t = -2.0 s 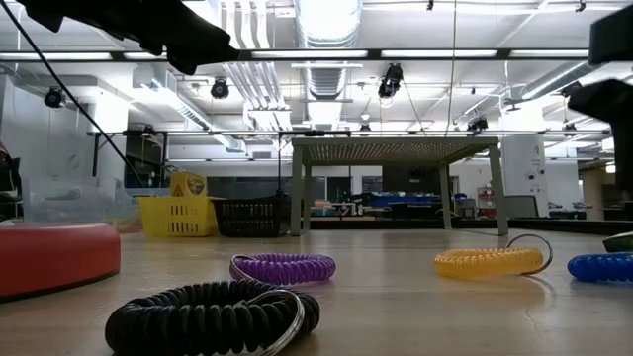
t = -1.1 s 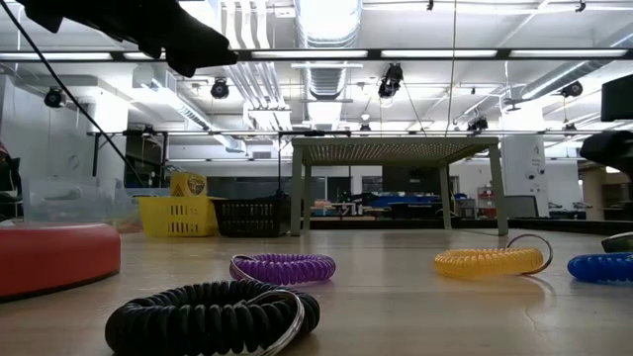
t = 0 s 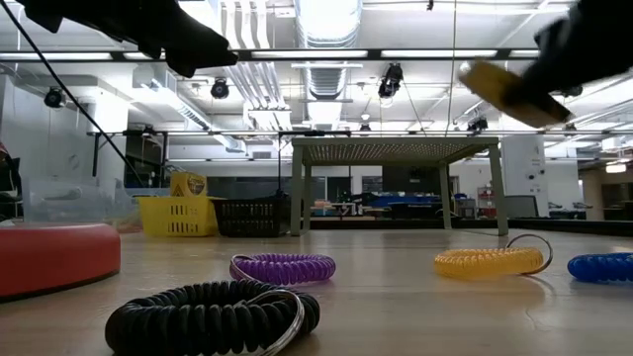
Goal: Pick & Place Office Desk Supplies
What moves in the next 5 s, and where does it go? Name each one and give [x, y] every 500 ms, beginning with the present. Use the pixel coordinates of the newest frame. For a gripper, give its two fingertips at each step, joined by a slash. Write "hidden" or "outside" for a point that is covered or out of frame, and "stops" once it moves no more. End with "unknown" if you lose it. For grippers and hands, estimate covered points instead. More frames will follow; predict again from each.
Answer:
yellow and green crayon box: [514, 94] [405, 63] [310, 101] [262, 126] [258, 126] [261, 108] [247, 92] [247, 98] [244, 91] [239, 80] [236, 71]
robot's left gripper: [237, 59]/[227, 46] [236, 61]/[226, 48] [235, 65]/[224, 53] [232, 71]/[221, 60] [229, 77]/[218, 66] [226, 83]/[214, 74] [226, 83]/[213, 74] [227, 82]/[215, 72] [229, 69]/[215, 51] stops
robot's right gripper: [506, 104]/[501, 104] [397, 67]/[402, 73] [301, 101]/[309, 109] [228, 136]/[243, 142] [251, 134]/[264, 138] [259, 108]/[267, 112] [238, 89]/[245, 94] [239, 95]/[246, 99] [244, 103]/[251, 106] [230, 72]/[237, 75] [230, 73]/[238, 76]

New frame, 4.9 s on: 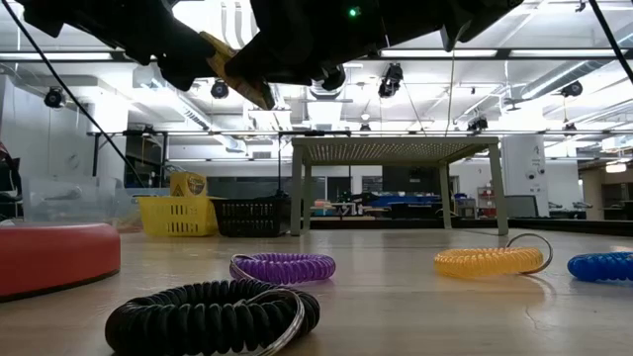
yellow and green crayon box: [235, 70] [237, 74] [238, 80] [231, 95] [218, 101] [206, 145] [188, 172] [172, 194] stops
robot's left gripper: [229, 71]/[214, 54] [224, 67]/[219, 60] [223, 68]/[218, 62] [227, 93]/[228, 92] [207, 93]/[212, 94] [198, 134]/[202, 135] [189, 150]/[195, 151] [189, 149]/[201, 150] [218, 122]/[230, 114] [240, 67]/[245, 52] outside
robot's right gripper: [230, 73]/[237, 76] [230, 74]/[237, 77] [229, 85]/[244, 89] [247, 125]/[267, 124] [260, 146]/[281, 144] [260, 146]/[281, 144] [260, 146]/[281, 145] [261, 146]/[281, 145] [261, 147]/[281, 145] [346, 158]/[351, 161] [523, 118]/[515, 126]

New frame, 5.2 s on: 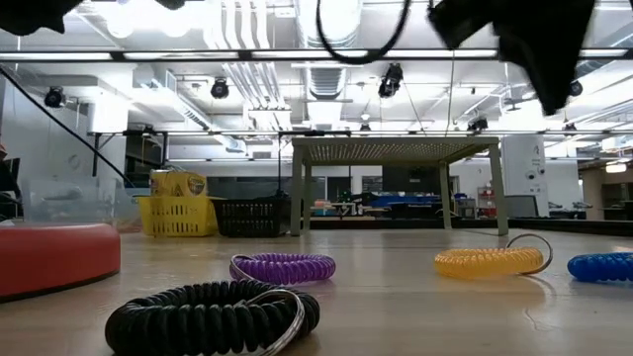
yellow and green crayon box: hidden hidden hidden hidden hidden hidden [532, 251] [411, 247] [324, 246] [245, 246] [236, 246]
robot's right gripper: [566, 104]/[557, 110] outside outside outside outside outside [553, 258]/[571, 263] [423, 259]/[444, 268] [307, 245]/[331, 249] [218, 246]/[249, 248] [246, 246]/[274, 244]

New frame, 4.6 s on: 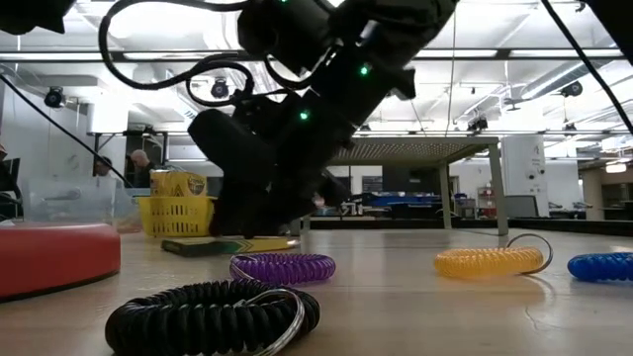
yellow and green crayon box: [229, 246] [237, 246] [245, 246] [252, 245] [252, 245] [252, 245] [252, 245] [252, 245] [252, 245] [248, 244] [260, 244]
robot's left gripper: outside outside outside [226, 29]/outside [229, 60]/[221, 30] [209, 161]/[219, 139] [200, 186]/[213, 163] [196, 193]/[209, 169] [195, 202]/[210, 179] stops
robot's right gripper: [221, 243]/[251, 244] [245, 237]/[273, 235] [256, 154]/[281, 155] [289, 176]/[313, 176] [308, 201]/[331, 198] [308, 215]/[331, 212] [305, 229]/[328, 228] [304, 230]/[326, 230] [305, 239]/[326, 238] [303, 260]/[325, 256] [329, 272]/[348, 266]

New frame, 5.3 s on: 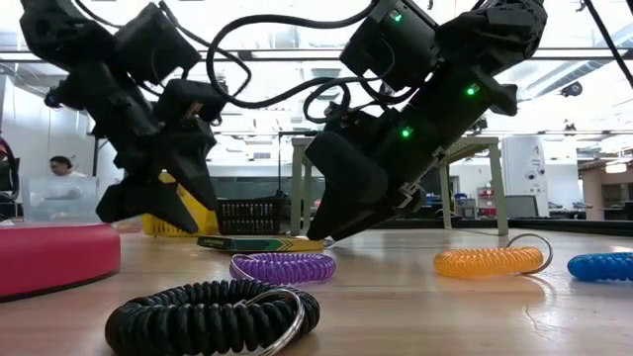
yellow and green crayon box: [261, 244] [261, 244] [260, 244] [254, 243] [250, 240] [250, 238] [254, 231] [257, 227] [260, 219] stops
robot's left gripper: [195, 231]/[213, 209] [200, 245]/[220, 219] [201, 244]/[221, 218] [184, 251]/[206, 225] [187, 249]/[210, 223] [191, 247]/[213, 221] [195, 230]/[212, 206] [209, 234]/[225, 214] [237, 214]/[252, 194] [235, 215]/[248, 198] [237, 212]/[243, 204]
robot's right gripper: [329, 272]/[348, 266] [329, 272]/[348, 266] [329, 272]/[348, 266] [322, 266]/[342, 261] [314, 277]/[336, 272] [315, 278]/[337, 273] [316, 278]/[338, 273] [318, 279]/[340, 273] [311, 274]/[333, 269] stops

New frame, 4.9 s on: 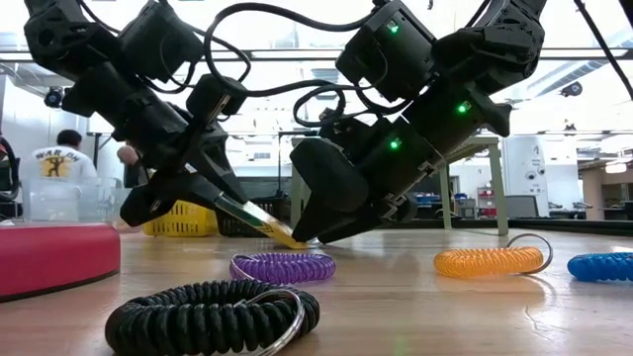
yellow and green crayon box: [258, 219] [258, 219] [261, 208] [249, 139] [215, 78] [186, 51] [208, 104] [214, 143] [204, 165] [196, 180] [200, 190]
robot's left gripper: [236, 213]/[244, 203] [238, 211]/[242, 205] [238, 209]/[243, 202] [243, 132]/[246, 124] [203, 45]/[203, 37] [170, 39]/[172, 35] [199, 94]/[202, 94] [209, 134]/[213, 135] [204, 150]/[209, 151] [191, 174]/[196, 175] [197, 171]/[206, 173]
robot's right gripper: [310, 273]/[332, 269] [308, 262]/[329, 258] [370, 195]/[386, 192] [422, 215]/[439, 209] [432, 224]/[450, 217] [430, 221]/[448, 215] stops

